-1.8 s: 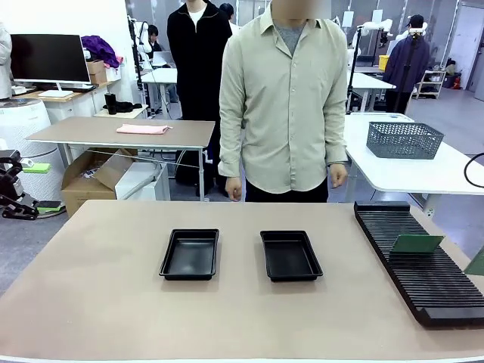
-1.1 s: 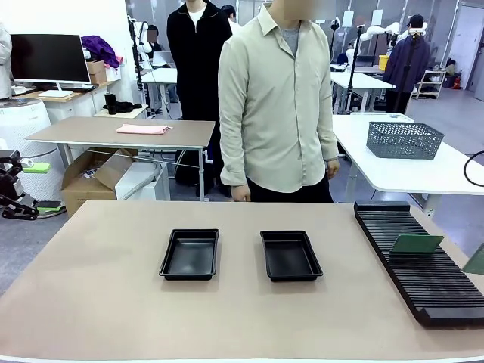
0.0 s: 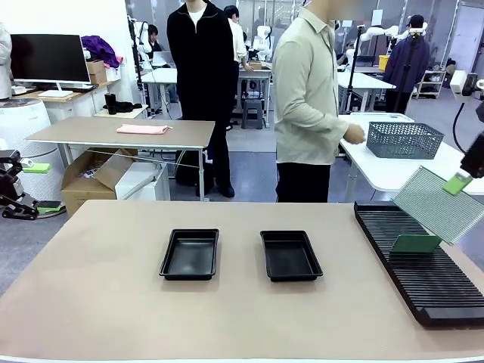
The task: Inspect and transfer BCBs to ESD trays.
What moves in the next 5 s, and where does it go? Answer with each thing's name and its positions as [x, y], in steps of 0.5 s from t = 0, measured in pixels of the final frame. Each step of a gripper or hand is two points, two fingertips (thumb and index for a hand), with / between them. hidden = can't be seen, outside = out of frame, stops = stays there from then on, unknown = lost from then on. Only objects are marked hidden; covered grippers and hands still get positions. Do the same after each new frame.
green circuit board: [439, 205] [408, 175] [391, 162] [387, 157] [379, 158] [339, 159] [294, 160] [257, 172] [236, 185] [213, 200] [199, 216]
hand on the left: [364, 136]/[361, 141] [399, 110]/[397, 117] [410, 130]/[407, 136] [403, 134]/[402, 139] [402, 134]/[401, 139] outside outside outside outside [384, 105]/[384, 112] [378, 113]/[378, 119]
robot's right gripper: [449, 194]/[449, 194] [418, 165]/[417, 165] [400, 153]/[399, 152] [397, 149]/[397, 148] [396, 149]/[396, 148] [348, 154]/[348, 153] [302, 154]/[302, 153] [269, 166]/[269, 166] [246, 180]/[245, 179] [224, 196]/[224, 196] [210, 211]/[210, 211]

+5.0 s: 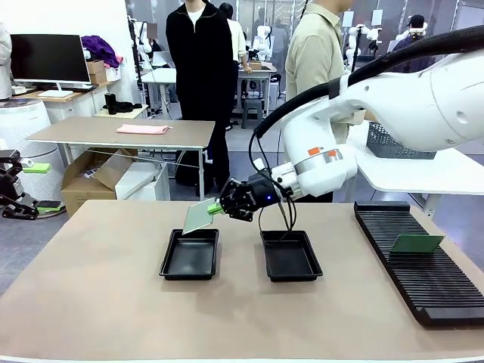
green circuit board: [199, 216] [191, 231] [187, 238] [185, 244] [186, 246] [187, 249] [188, 252] [189, 253] [193, 255] stops
hand on the left: [378, 113]/[378, 119] [401, 80]/[405, 83] [396, 82]/[400, 85] [391, 86]/[395, 89] outside outside outside outside outside outside outside
robot's right gripper: [210, 211]/[210, 211] [202, 225]/[201, 224] [198, 232]/[198, 231] [196, 237]/[196, 237] [196, 239]/[196, 238] [198, 240]/[198, 240] [198, 244]/[197, 242] [202, 248]/[194, 239] [208, 246]/[193, 234] [214, 244]/[193, 231] [223, 234]/[195, 220]

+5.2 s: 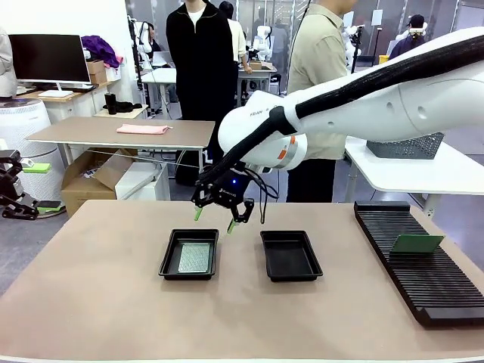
hand on the left: outside outside outside outside outside [350, 146]/[349, 159] [337, 164]/[335, 173] outside outside [386, 115]/[383, 120] [394, 122]/[391, 128]
robot's left gripper: [49, 171]/[59, 205] [49, 171]/[59, 205] [49, 171]/[59, 205] [49, 171]/[59, 205] [49, 171]/[59, 205] [49, 171]/[59, 205] [60, 170]/[65, 203] [90, 171]/[79, 203] [124, 185]/[101, 211] [143, 197]/[113, 215] [158, 206]/[125, 218]
robot's right gripper: [229, 229]/[198, 217] [238, 223]/[205, 213] [241, 220]/[209, 212] [241, 220]/[208, 212] [241, 220]/[208, 212] [241, 220]/[208, 212] [242, 216]/[210, 206] [254, 219]/[224, 207] [256, 223]/[228, 208] stops

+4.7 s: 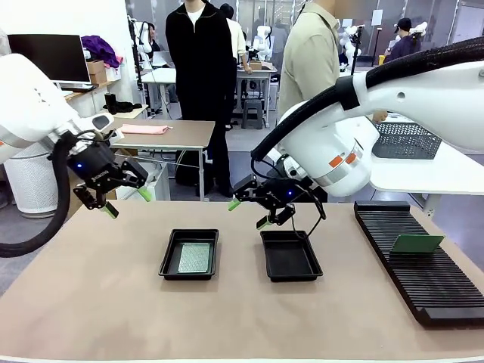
hand on the left: [386, 115]/[383, 120] [399, 127]/[396, 133] [400, 134]/[399, 139] [398, 135]/[397, 140] [404, 133]/[402, 139] outside outside outside outside [380, 114]/[376, 119] [379, 115]/[375, 120]
robot's left gripper: [149, 200]/[118, 215] [162, 210]/[129, 219] [170, 222]/[136, 228] [175, 229]/[142, 231] [178, 237]/[146, 237] [182, 241]/[150, 240] [182, 245]/[151, 244] [180, 243]/[154, 242] [179, 247]/[155, 246] [178, 249]/[155, 249] [170, 251]/[159, 250]

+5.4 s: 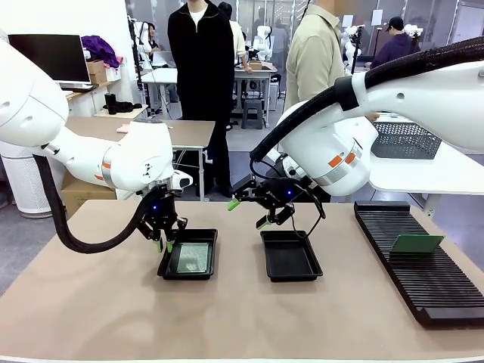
green circuit board: [193, 258] [193, 258] [193, 258] [192, 259] [192, 259] [191, 258] [188, 257] [180, 255] [166, 249] [142, 249] [119, 251]
black plastic tray: [189, 254] [189, 254] [189, 254] [188, 255] [188, 255] [187, 254] [184, 253] [176, 251] [160, 245] [136, 245] [112, 247]
robot's left gripper: [169, 251]/[161, 250] [169, 251]/[161, 250] [170, 254]/[162, 254] [170, 253]/[167, 253] [169, 253]/[168, 253] [169, 253]/[168, 253] [165, 251]/[164, 251] [158, 247]/[158, 248] [143, 242]/[142, 242] [117, 242]/[117, 243] [88, 247]/[88, 247]

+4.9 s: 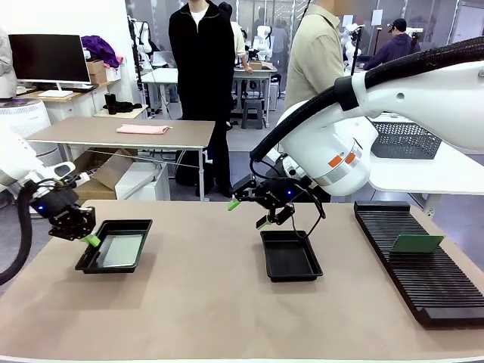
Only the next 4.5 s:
green circuit board: [122, 250] [108, 252] [99, 254] [101, 257] stops
black plastic tray: [115, 247] [100, 248] [92, 250] [94, 252] stops
robot's left gripper: [94, 246]/[93, 246] [76, 246]/[75, 246] [73, 249]/[72, 249] [75, 251]/[74, 251] [77, 252]/[76, 252] [84, 247]/[67, 254] [85, 244]/[61, 254] stops

